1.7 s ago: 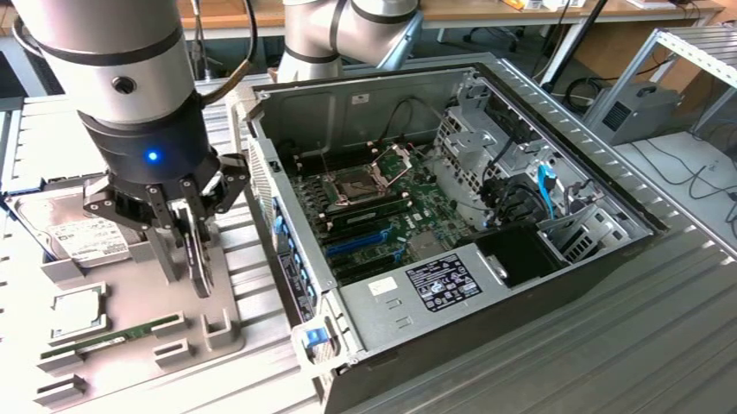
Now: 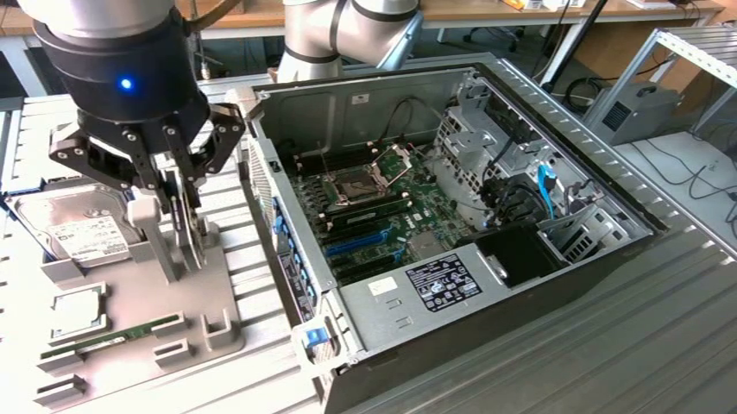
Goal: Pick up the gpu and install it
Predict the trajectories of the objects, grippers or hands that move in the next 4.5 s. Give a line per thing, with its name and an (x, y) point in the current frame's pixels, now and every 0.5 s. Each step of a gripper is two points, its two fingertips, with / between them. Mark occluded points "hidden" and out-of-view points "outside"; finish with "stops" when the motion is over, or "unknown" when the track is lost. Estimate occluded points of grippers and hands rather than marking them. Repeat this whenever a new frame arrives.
graphics card: (183, 219) (179, 206) (175, 192) (170, 179) (170, 176) (169, 173) (169, 171) (170, 171) (183, 168) (191, 166)
black two-finger gripper: (168, 212)/(195, 207) (164, 200)/(192, 195) (158, 187)/(188, 181) (153, 174)/(185, 169) (152, 171)/(185, 167) (151, 169)/(184, 165) (151, 168)/(183, 163) (153, 168)/(185, 163) (167, 166)/(198, 161) (175, 164)/(205, 160)

